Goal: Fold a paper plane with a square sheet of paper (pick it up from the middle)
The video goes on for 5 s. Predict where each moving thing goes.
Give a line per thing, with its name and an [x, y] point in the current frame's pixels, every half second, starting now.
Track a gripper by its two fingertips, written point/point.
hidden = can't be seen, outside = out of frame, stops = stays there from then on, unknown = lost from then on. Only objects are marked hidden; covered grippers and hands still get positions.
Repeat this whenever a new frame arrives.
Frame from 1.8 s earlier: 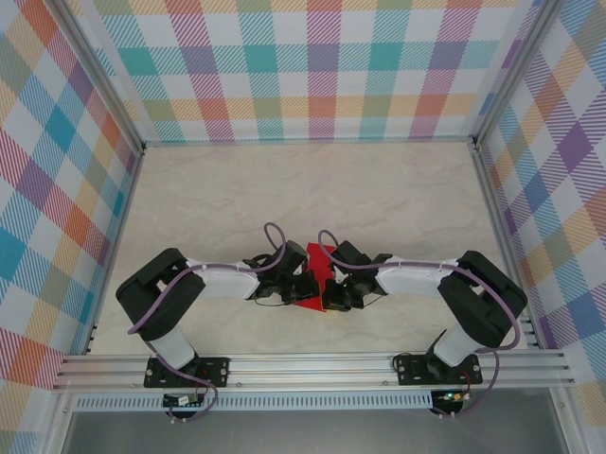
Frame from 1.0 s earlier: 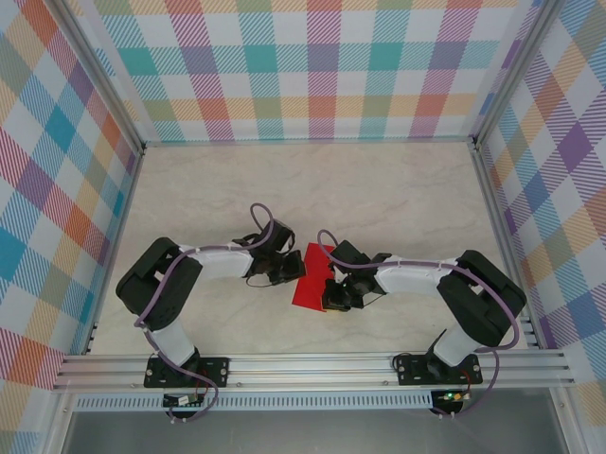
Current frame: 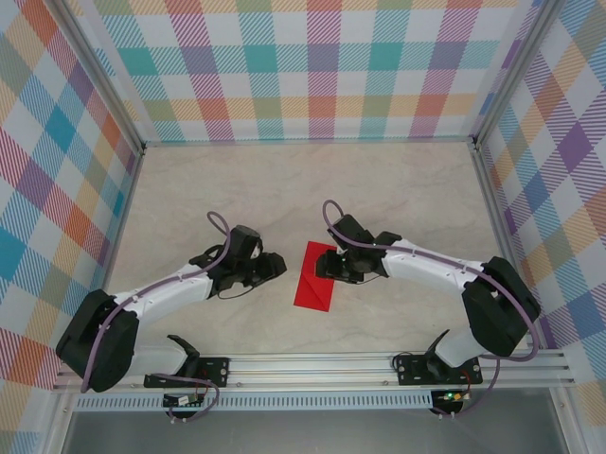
red folded paper: [317, 276] [317, 276] [317, 276] [317, 276] [317, 276] [317, 275] [298, 264] [255, 245] [265, 248] [287, 250] [295, 252]
robot's left gripper: [273, 272]/[283, 267] [285, 278]/[295, 272] [296, 286]/[306, 280] [305, 287]/[313, 282] [313, 282]/[318, 280] [318, 280]/[318, 279] [300, 255]/[300, 255] [264, 242]/[264, 242] [282, 257]/[283, 257] [299, 264]/[312, 268] [290, 250]/[316, 249]
robot's right gripper: [319, 273]/[333, 275] [324, 277]/[338, 279] [326, 279]/[331, 280] [330, 281]/[333, 282] [331, 282]/[335, 283] [334, 273]/[347, 276] [350, 259]/[379, 264] [360, 259]/[393, 267] [375, 263]/[409, 274] [384, 264]/[417, 278] [363, 261]/[394, 272]

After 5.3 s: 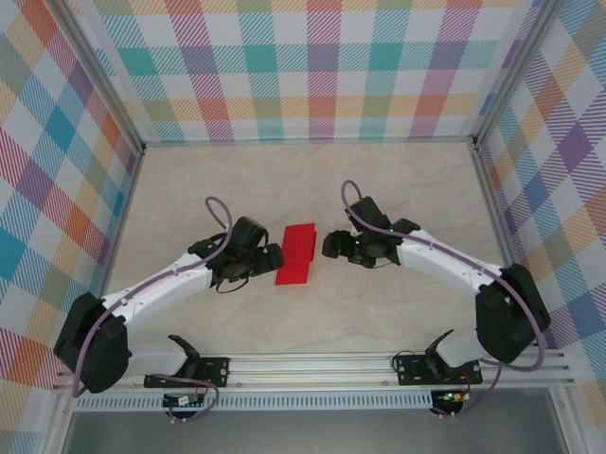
red folded paper: [296, 253] [296, 253] [302, 264] stops
robot's left gripper: [247, 267]/[277, 258] [226, 281]/[255, 266] [230, 283]/[259, 268] [251, 274]/[273, 264] [287, 270]/[297, 265] [295, 272]/[303, 268] [297, 274]/[303, 271] [296, 278]/[302, 275] [297, 278]/[303, 276] [296, 261]/[302, 258] [292, 269]/[297, 267]
robot's right gripper: [327, 251]/[350, 257] [278, 245]/[296, 248] [282, 261]/[299, 261] [292, 268]/[311, 265] [317, 273]/[339, 279] [317, 282]/[330, 290] [318, 288]/[327, 294] [321, 290]/[323, 291] [314, 282]/[315, 283] [311, 281]/[313, 282] [308, 279]/[310, 280]

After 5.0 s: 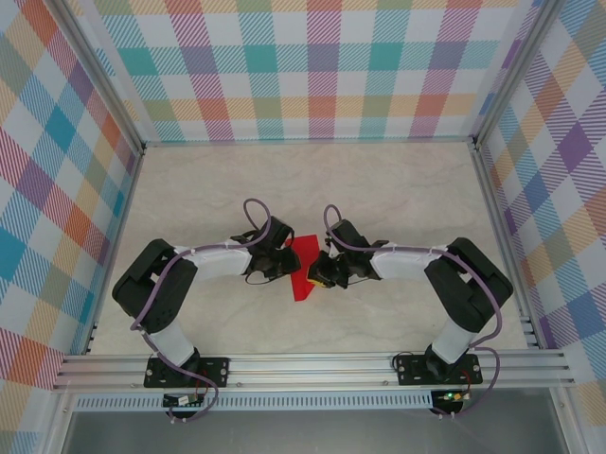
robot's left gripper: [292, 269]/[297, 267] [291, 268]/[296, 267] [289, 258]/[293, 256] [290, 259]/[294, 258] [290, 259]/[293, 257] [290, 259]/[293, 258] [290, 258]/[292, 258] [286, 253]/[288, 253] stops
robot's right gripper: [308, 279]/[310, 280] [301, 273]/[303, 274] [300, 274]/[302, 274] [297, 273]/[299, 273] stops

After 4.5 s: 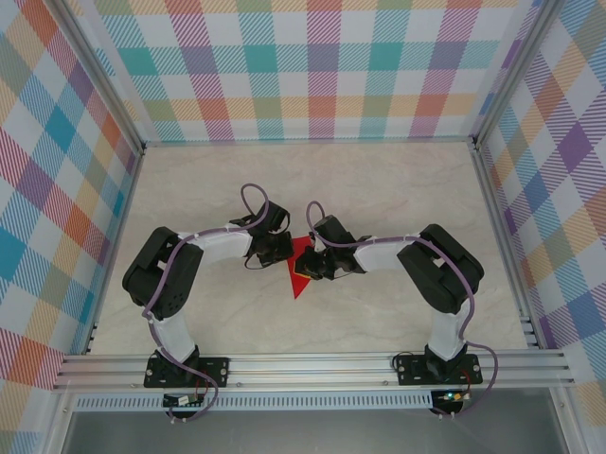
robot's left gripper: [288, 255]/[288, 254] [288, 255]/[288, 254] [287, 255]/[287, 255] [277, 248]/[278, 247] [282, 260]/[283, 260] [291, 269]/[291, 269] [292, 270]/[292, 270] [292, 264]/[292, 264] [294, 266]/[294, 266] stops

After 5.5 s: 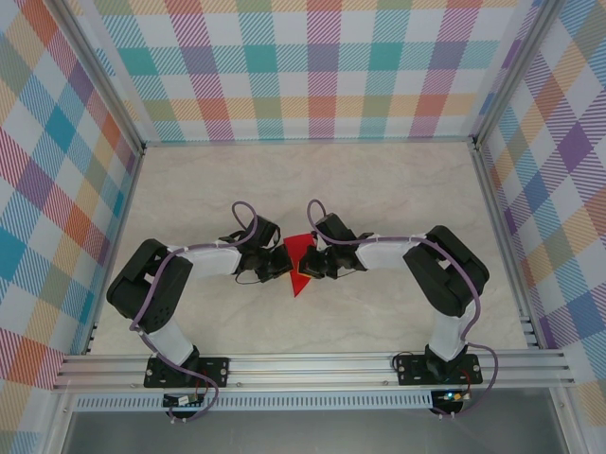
robot's right gripper: [300, 272]/[300, 272] [300, 274]/[300, 274] [300, 274]/[300, 274] [302, 270]/[302, 270] [307, 267]/[307, 267] [309, 269]/[309, 269] [313, 264]/[313, 264] [315, 255]/[315, 255] [293, 282]/[293, 282] [293, 289]/[293, 289] [289, 289]/[289, 289]

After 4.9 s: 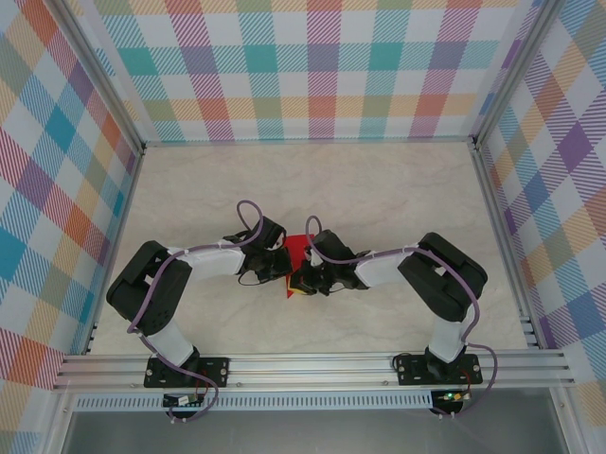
robot's left gripper: [288, 271]/[288, 271] [288, 271]/[288, 271] [288, 271]/[288, 271] [288, 271]/[288, 271] [288, 271]/[288, 271] [286, 270]/[287, 270] [291, 282]/[292, 282] [293, 289]/[293, 289] stops
robot's right gripper: [289, 288]/[289, 288] [290, 290]/[290, 290] [286, 294]/[286, 294] [290, 289]/[290, 289] [303, 271]/[303, 271] [303, 276]/[303, 276] [303, 276]/[303, 276] [303, 276]/[303, 276] [298, 279]/[298, 279] [299, 281]/[299, 281] [313, 265]/[313, 265]

